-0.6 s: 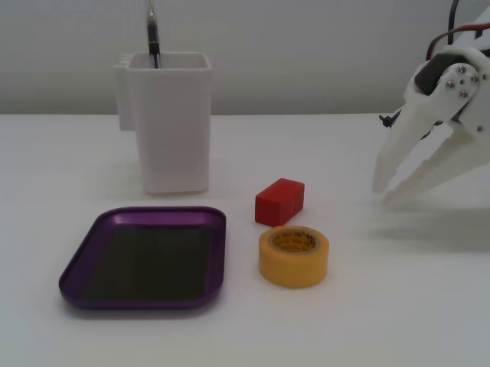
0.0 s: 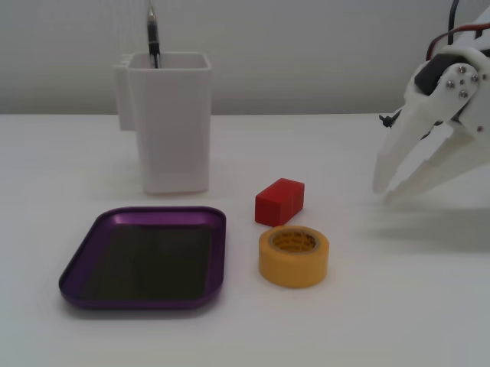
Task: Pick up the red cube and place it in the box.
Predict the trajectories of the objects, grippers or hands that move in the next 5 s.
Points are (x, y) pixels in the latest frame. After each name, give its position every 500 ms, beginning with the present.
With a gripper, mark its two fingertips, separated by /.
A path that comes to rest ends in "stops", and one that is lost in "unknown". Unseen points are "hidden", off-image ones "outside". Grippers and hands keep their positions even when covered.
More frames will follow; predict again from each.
red cube: (279, 202) (279, 202) (279, 202) (280, 202) (282, 201) (283, 201) (279, 149) (274, 96) (234, 84) (193, 202) (179, 206)
white robot gripper: (377, 191)/(386, 203) (361, 137)/(370, 153) (344, 83)/(353, 104) (319, 91)/(339, 113) (287, 141)/(326, 160) (255, 190)/(312, 208) (249, 146)/(302, 163) (243, 102)/(291, 119) (197, 88)/(246, 106) (163, 203)/(212, 212) (153, 203)/(198, 215)

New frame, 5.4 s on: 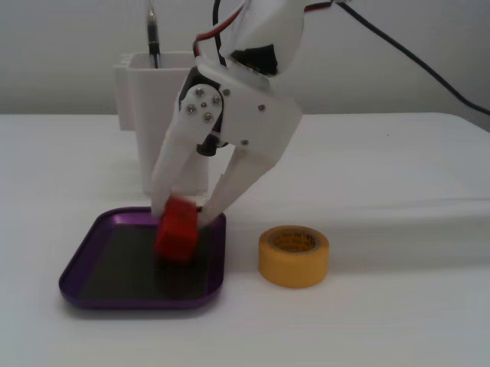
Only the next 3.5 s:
red cube: (177, 230) (163, 234) stops
white robot gripper: (156, 216)/(201, 226) (116, 66)/(189, 105) outside (349, 138)/(400, 177) (351, 176)/(399, 209) (390, 204)/(398, 211) stops

